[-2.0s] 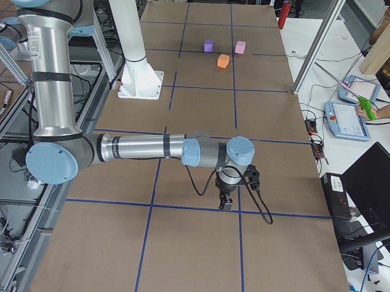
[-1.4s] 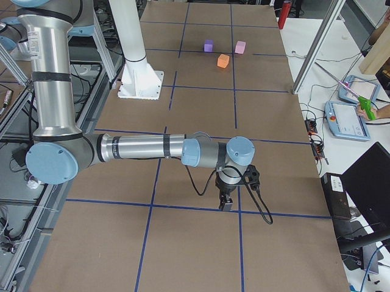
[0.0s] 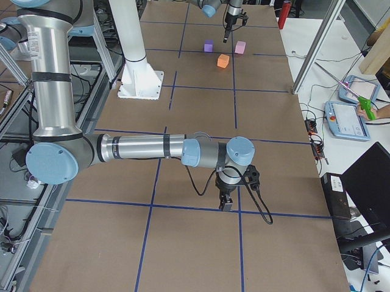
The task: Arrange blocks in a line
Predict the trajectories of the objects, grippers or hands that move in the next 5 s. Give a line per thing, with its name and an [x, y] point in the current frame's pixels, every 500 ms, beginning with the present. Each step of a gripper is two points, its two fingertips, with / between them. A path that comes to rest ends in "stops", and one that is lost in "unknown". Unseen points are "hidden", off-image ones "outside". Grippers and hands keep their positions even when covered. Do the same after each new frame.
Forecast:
orange block: [223, 61] [223, 61] [223, 61] [223, 61] [223, 61] [223, 62] [223, 57] [226, 41] [229, 31] [232, 23] [231, 28]
robot's left gripper: [223, 40]/[222, 46] [222, 50]/[219, 56] [222, 55]/[220, 62] [221, 58]/[218, 64] [221, 60]/[219, 66] [221, 62]/[218, 68] [222, 61]/[220, 65] [224, 45]/[223, 49] [226, 30]/[225, 34] [229, 24]/[228, 28] [231, 31]/[231, 35]

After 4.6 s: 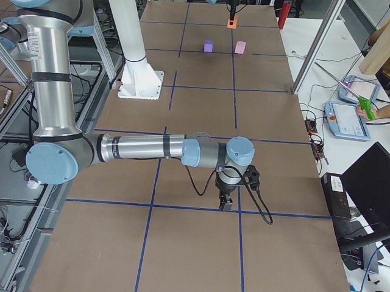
orange block: [232, 22] [231, 30] [230, 37] [229, 40] [228, 43] [227, 46] stops
robot's left gripper: [229, 25]/[229, 29] [230, 33]/[230, 36] [227, 39]/[226, 42] [225, 43]/[224, 46] [224, 46]/[223, 49] [223, 48]/[222, 51] [223, 47]/[222, 51] [223, 46]/[222, 51] [223, 46]/[222, 51] [223, 45]/[222, 51] [227, 38]/[226, 43]

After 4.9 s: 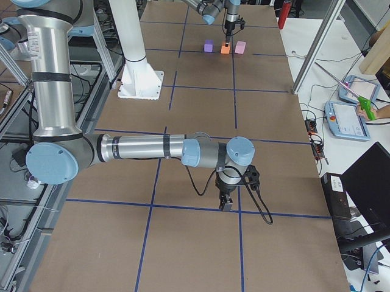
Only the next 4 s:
robot's left gripper: [226, 41]/[225, 46] [230, 26]/[229, 32] [233, 6]/[230, 11] outside outside stops

